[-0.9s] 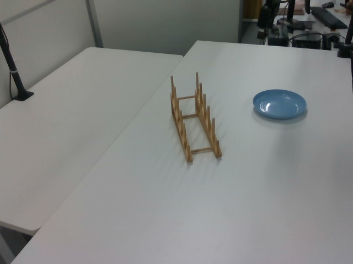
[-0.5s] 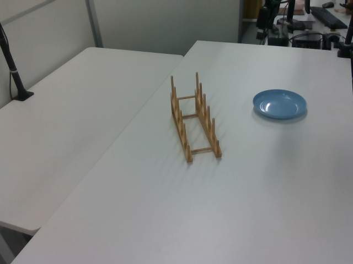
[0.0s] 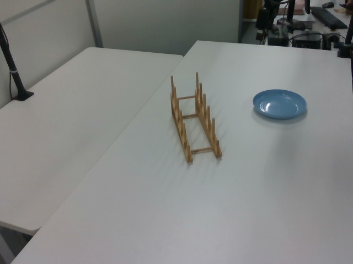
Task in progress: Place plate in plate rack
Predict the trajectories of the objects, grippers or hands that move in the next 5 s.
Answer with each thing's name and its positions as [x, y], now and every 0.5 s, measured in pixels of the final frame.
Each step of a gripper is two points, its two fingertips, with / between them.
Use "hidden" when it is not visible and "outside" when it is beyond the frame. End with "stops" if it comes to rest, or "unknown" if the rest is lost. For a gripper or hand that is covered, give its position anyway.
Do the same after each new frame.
blue plate: [280, 104] [280, 104] [280, 104] [280, 104] [280, 104] [280, 104] [280, 104] [280, 104] [279, 103] [276, 102] [270, 94]
gripper: [268, 30]/[259, 40] [268, 30]/[259, 40] [269, 29]/[269, 40] [283, 36]/[285, 48] [284, 54]/[286, 64] [277, 74]/[277, 85] [277, 85]/[276, 93] [277, 89]/[277, 91] [278, 87]/[278, 93] [276, 89]/[276, 90] [273, 82]/[273, 83]

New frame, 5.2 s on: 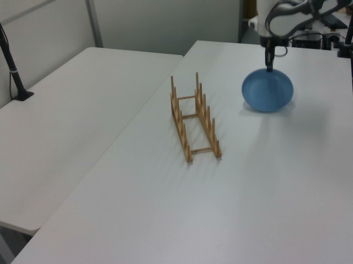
blue plate: [268, 90] [257, 52] [230, 34] [200, 30] [186, 52] [185, 64] [187, 69] [188, 80] [191, 88] stops
gripper: [270, 69]/[270, 70] [265, 33]/[265, 34] [242, 11]/[241, 12] [220, 9]/[219, 10] [208, 33]/[207, 33] [206, 43]/[205, 44] [206, 47]/[205, 48] [206, 51]/[202, 57] [213, 40]/[197, 58] [229, 30]/[208, 42] [277, 19]/[254, 27]

